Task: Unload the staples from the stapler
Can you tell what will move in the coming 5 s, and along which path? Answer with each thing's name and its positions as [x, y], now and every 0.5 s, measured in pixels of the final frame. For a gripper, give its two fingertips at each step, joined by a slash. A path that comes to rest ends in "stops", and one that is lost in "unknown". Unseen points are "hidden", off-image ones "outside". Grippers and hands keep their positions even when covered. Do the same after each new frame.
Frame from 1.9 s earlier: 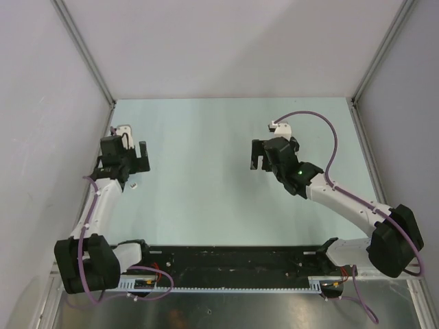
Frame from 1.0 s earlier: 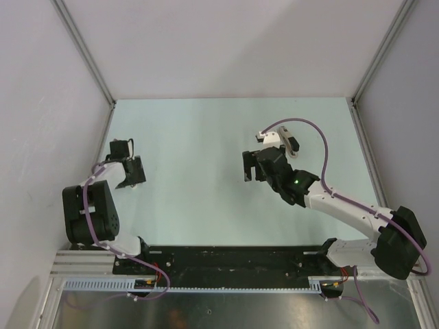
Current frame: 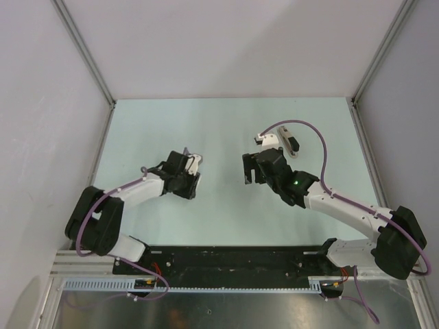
light blue stapler: hidden [200, 184] [200, 184] [200, 184] [199, 183] [194, 174] [183, 160] [180, 161] [178, 162] [181, 165] [184, 175]
robot's left gripper: [189, 193]/[194, 195] [196, 192]/[213, 201] [155, 166]/[175, 169] [140, 174]/[157, 173] [138, 174]/[157, 174] [151, 172]/[169, 177] [168, 178]/[181, 190] [170, 176]/[182, 188] [176, 179]/[179, 183] [173, 181]/[174, 182] [163, 180]/[164, 181]
robot's right gripper: [246, 171]/[267, 166] [240, 180]/[260, 176] [202, 181]/[223, 175] [192, 189]/[208, 181] [201, 188]/[206, 185] [195, 176]/[201, 175] [185, 167]/[191, 167] [179, 168]/[184, 169] [178, 169]/[184, 170] [179, 175]/[184, 176] [183, 188]/[188, 187]

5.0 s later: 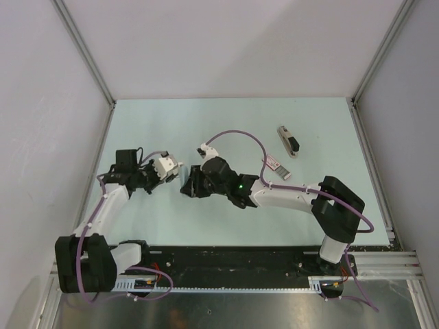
light blue stapler: [184, 176] [184, 180] [187, 175] [193, 163] [193, 175] hidden [171, 180] stops
robot's left gripper: [162, 180]/[163, 181] [164, 183]/[164, 183] [169, 173]/[170, 178] [182, 183]/[185, 192] [145, 147]/[162, 156] [138, 148]/[157, 153] [135, 147]/[155, 150] [141, 149]/[161, 153] [158, 149]/[177, 157] [167, 154]/[185, 163] [167, 157]/[185, 166]
robot's right gripper: [183, 189]/[189, 189] [187, 193]/[192, 191] [187, 186]/[192, 184] [194, 173]/[199, 172] [193, 184]/[199, 182] [175, 189]/[181, 186] [173, 191]/[184, 185] [193, 147]/[215, 141] [277, 122]/[300, 125] [287, 137]/[307, 139] [286, 143]/[299, 144]

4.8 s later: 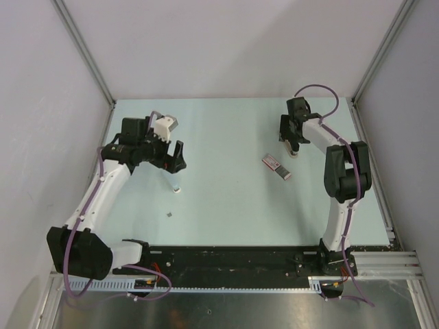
beige and black stapler: [289, 141] [288, 142] [275, 135] [244, 150] [225, 174] [224, 180] [224, 180] [224, 180] [224, 180] [222, 179] [220, 177]
robot's left gripper: [168, 156]/[186, 165] [168, 157]/[186, 167] [168, 156]/[186, 166] [159, 151]/[178, 158] [147, 147]/[165, 151] [148, 149]/[168, 155] [155, 151]/[174, 161] [169, 158]/[169, 158] [166, 156]/[183, 166] [165, 156]/[184, 167] [176, 165]/[193, 179]
robot's right gripper: [285, 141]/[301, 142] [289, 145]/[295, 145] [276, 141]/[282, 141] [241, 154]/[247, 153] [224, 177]/[230, 176] [222, 181]/[230, 181] [214, 172]/[235, 169] [214, 171]/[234, 166] [217, 178]/[233, 175] [220, 180]/[227, 179] [218, 177]/[224, 177]

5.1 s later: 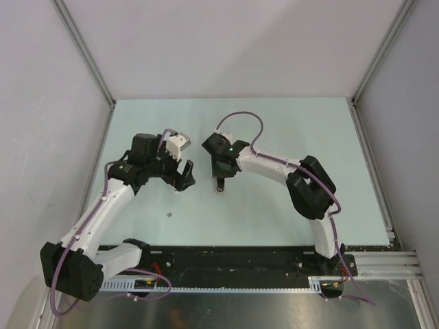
beige and black stapler: [219, 176] [217, 162] [211, 163] [209, 163] [214, 178] [215, 179] [214, 171] [213, 166] [214, 166] [214, 168] [217, 170]
robot's left gripper: [179, 167]/[195, 181] [193, 177]/[205, 190] [198, 176]/[208, 189] [202, 181]/[205, 185] [203, 183]/[203, 183] [200, 178]/[208, 190] [203, 182]/[210, 195] [206, 182]/[210, 190] [206, 185]/[208, 188] [198, 180]/[200, 181] [196, 171]/[197, 173]
robot's right gripper: [218, 176]/[224, 176] [215, 162]/[221, 164] [208, 166]/[214, 168] [207, 165]/[213, 167] [213, 178]/[218, 179] [215, 180]/[221, 181] [215, 172]/[221, 174] [211, 170]/[216, 173] [211, 172]/[216, 174] [210, 177]/[215, 179] [215, 181]/[221, 182]

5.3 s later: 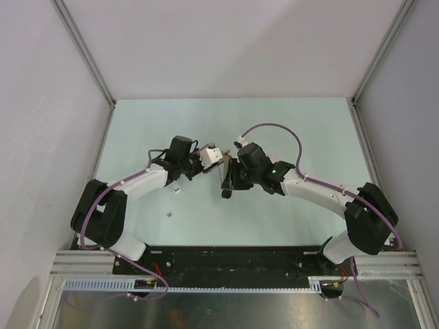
beige and black stapler: [222, 171] [229, 179] [231, 183] [233, 174] [231, 164] [228, 158] [225, 153] stops
robot's left gripper: [200, 167]/[201, 168] [199, 164]/[200, 165] [199, 160]/[200, 161] [209, 164]/[209, 166] [216, 180]/[221, 191] [176, 142]/[190, 153] [169, 153]/[184, 162] [169, 155]/[183, 163] [168, 157]/[182, 166] stops
robot's right gripper: [224, 186]/[229, 186] [232, 198]/[237, 197] [237, 206]/[243, 204] [234, 186]/[240, 185] [228, 167]/[233, 168] [230, 156]/[236, 156] [222, 152]/[227, 151] [221, 155]/[239, 151] [267, 140]/[286, 144] [278, 154]/[294, 158] [278, 159]/[294, 164]

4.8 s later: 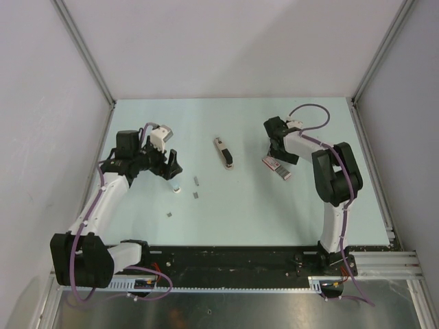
red and white staple box: [276, 167] [276, 169] [275, 169] [273, 170] [270, 169] [263, 170] [259, 171] [258, 171] [257, 170] stops
robot's right gripper: [278, 157]/[293, 162] [281, 163]/[297, 171] [281, 165]/[297, 173] [278, 165]/[292, 172] [273, 164]/[286, 171] [266, 162]/[279, 171] [262, 164]/[276, 172] [270, 171]/[285, 180] [268, 170]/[283, 178] [265, 167]/[280, 175] [265, 167]/[280, 174]

